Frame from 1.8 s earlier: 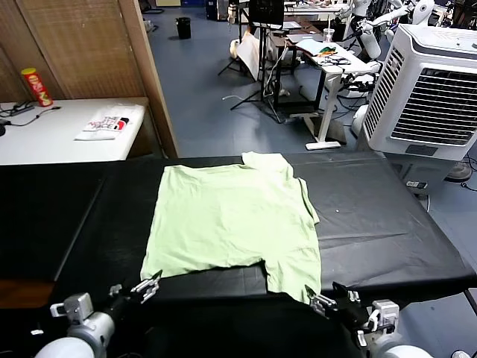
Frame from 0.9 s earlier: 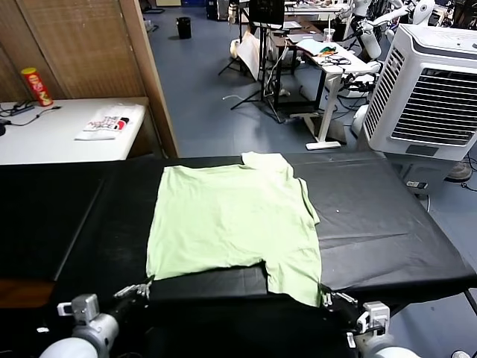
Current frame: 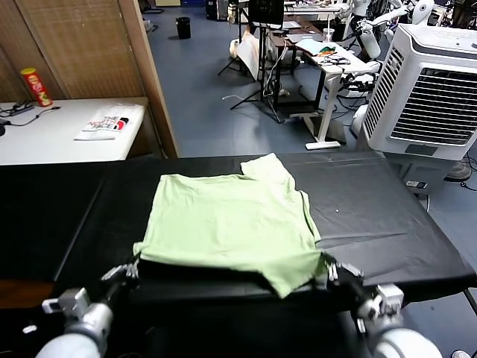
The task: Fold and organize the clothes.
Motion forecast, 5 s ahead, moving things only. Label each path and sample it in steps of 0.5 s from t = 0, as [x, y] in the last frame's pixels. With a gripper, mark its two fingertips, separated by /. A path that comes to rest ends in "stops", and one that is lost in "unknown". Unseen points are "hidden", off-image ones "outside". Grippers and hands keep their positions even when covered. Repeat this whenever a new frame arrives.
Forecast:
light green shirt: [235, 222] [232, 211] [231, 209] [231, 209] [231, 210] [230, 213] [230, 231] [229, 241] stops
robot's left gripper: [140, 257]/[142, 257] [146, 233]/[148, 233] [144, 233]/[152, 232] [132, 241]/[160, 238] [139, 249]/[161, 246] [147, 250]/[149, 250] [135, 267]/[138, 267] [125, 287]/[144, 289] [115, 233]/[144, 231] [134, 205]/[158, 203] [140, 202]/[162, 199]
robot's right gripper: [319, 231]/[317, 232] [305, 205]/[303, 206] [310, 202]/[293, 207] [311, 232]/[288, 240] [306, 241]/[292, 245] [311, 247]/[308, 247] [318, 272]/[315, 272] [333, 266]/[306, 275] [340, 191]/[313, 196] [309, 173]/[287, 177] [294, 177]/[273, 181]

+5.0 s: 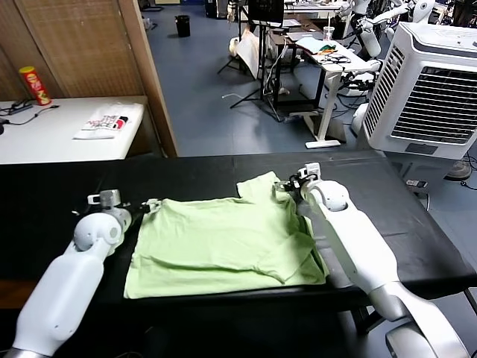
light green shirt: [228, 242] [228, 242] [225, 240] [224, 241] [224, 248] [224, 254] [225, 256] [225, 257] [225, 257] [223, 254] [220, 249]
robot's left gripper: [140, 202]/[162, 199] [152, 202]/[155, 202] [148, 200]/[150, 199] [140, 201]/[142, 201] [135, 220]/[138, 220] [131, 247]/[134, 247] [126, 259]/[142, 259] [120, 243]/[147, 239] [123, 243]/[148, 237] [141, 241]/[143, 240] [134, 229]/[136, 228]
robot's right gripper: [294, 177]/[273, 181] [278, 181]/[276, 181] [282, 172]/[281, 172] [297, 183]/[295, 183] [300, 211]/[298, 211] [302, 231]/[300, 232] [311, 226]/[295, 232] [313, 201]/[288, 208] [296, 204]/[279, 208] [289, 208]/[286, 209] [292, 205]/[289, 205]

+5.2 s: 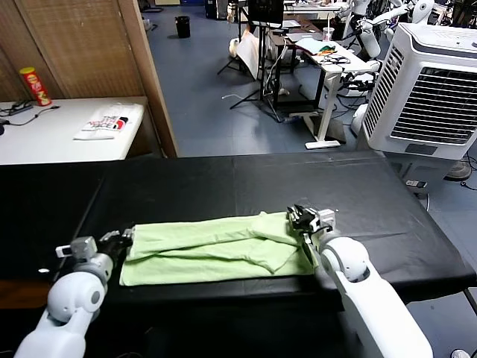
light green shirt: [219, 248] [219, 248] [219, 248] [207, 249] [166, 247] [180, 245] [194, 244] [197, 245] [200, 247] stops
robot's left gripper: [129, 226]/[137, 224] [113, 240]/[139, 233] [124, 261]/[146, 253] [133, 253]/[136, 252] [71, 237]/[74, 237] [132, 237]/[135, 236] [195, 234]/[197, 233] [211, 232]/[213, 232] [217, 237]/[234, 232] [166, 232]/[192, 226] [147, 237]/[173, 231]
robot's right gripper: [298, 204]/[287, 207] [307, 210]/[281, 218] [301, 216]/[276, 226] [301, 218]/[275, 227] [301, 221]/[274, 231] [303, 227]/[276, 236] [302, 231]/[275, 240] [298, 233]/[272, 242] [291, 233]/[265, 242] [253, 222]/[229, 236] [259, 225]/[235, 240]

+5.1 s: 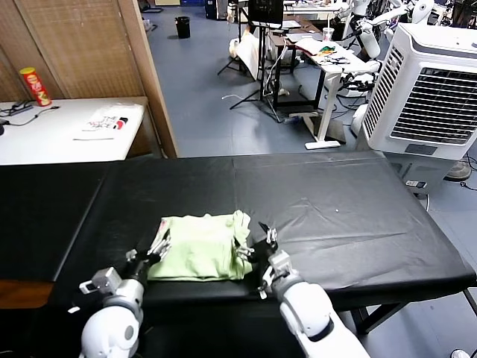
light green shirt: [200, 248] [199, 248] [194, 247] [142, 242] [78, 230] [111, 222] [149, 241] [162, 248] [182, 249] [214, 251] [230, 253]
robot's left gripper: [147, 239]/[172, 232] [150, 248]/[167, 237] [154, 243]/[156, 241] [104, 230]/[107, 229] [37, 201]/[42, 202] [116, 206]/[120, 206] [193, 227]/[206, 228] [178, 228]/[208, 230] [160, 235]/[191, 234] [153, 234]/[183, 232] [152, 235]/[182, 234]
robot's right gripper: [257, 224]/[233, 238] [256, 224]/[230, 237] [258, 225]/[232, 238] [266, 228]/[239, 241] [265, 231]/[239, 243] [274, 235]/[247, 246] [273, 236]/[246, 247] [233, 248]/[209, 256] [214, 256]/[208, 258] [252, 255]/[250, 257] [288, 246]/[275, 258]

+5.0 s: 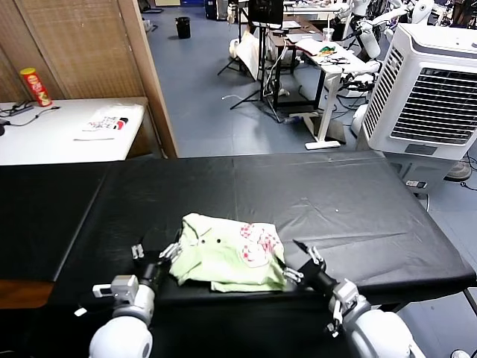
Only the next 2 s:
robot's left gripper: [152, 235]/[182, 234] [149, 242]/[178, 240] [143, 243]/[172, 240] [131, 270]/[163, 270] [126, 304]/[159, 304]
robot's right gripper: [288, 246]/[275, 258] [296, 230]/[274, 247] [313, 216]/[285, 227] [346, 253]/[312, 261] [353, 300]/[318, 305]

